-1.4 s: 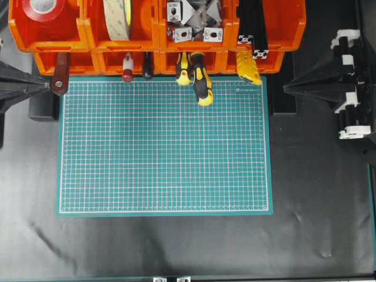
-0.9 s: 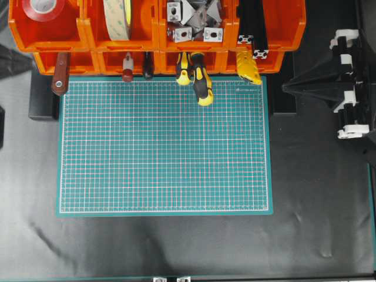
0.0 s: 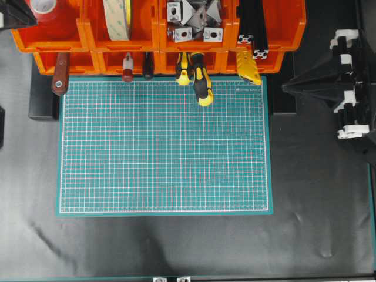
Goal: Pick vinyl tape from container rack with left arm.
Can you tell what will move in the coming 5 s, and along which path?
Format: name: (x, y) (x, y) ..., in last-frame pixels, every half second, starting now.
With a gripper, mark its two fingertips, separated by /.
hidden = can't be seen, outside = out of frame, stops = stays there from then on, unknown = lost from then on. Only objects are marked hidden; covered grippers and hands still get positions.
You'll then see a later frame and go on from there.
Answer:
red vinyl tape roll: (43, 6) (43, 6) (42, 8) (40, 5) (47, 7) (49, 32) (74, 96) (118, 162) (130, 169) (139, 169) (146, 164)
robot's left gripper: (39, 19)/(39, 29) outside/(50, 43) (54, 1)/(54, 48) (54, 4)/(55, 40) (54, 14)/(54, 29) (43, 2)/(42, 20) (74, 129)/(69, 147) (122, 175)/(117, 189) (132, 175)/(130, 187) (140, 171)/(138, 183) (147, 167)/(145, 180)
robot's right gripper: (287, 90)/(287, 82) (287, 90)/(287, 82) (288, 89)/(287, 82) (287, 89)/(287, 82) (288, 89)/(287, 82) (290, 89)/(289, 81) (294, 87)/(294, 79) (298, 85)/(297, 77) (301, 84)/(300, 77) stops

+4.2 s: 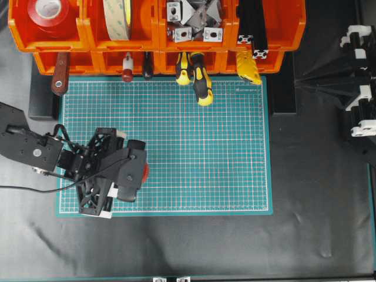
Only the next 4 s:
red vinyl tape roll: (135, 172) (142, 167) (147, 163) stops
robot's left gripper: (136, 177)/(133, 188) (142, 171)/(140, 183) (152, 155)/(146, 189) (152, 151)/(147, 189) (117, 140)/(108, 183) (61, 121)/(45, 168) (27, 98)/(10, 147) (24, 95)/(6, 146) (24, 94)/(5, 145)

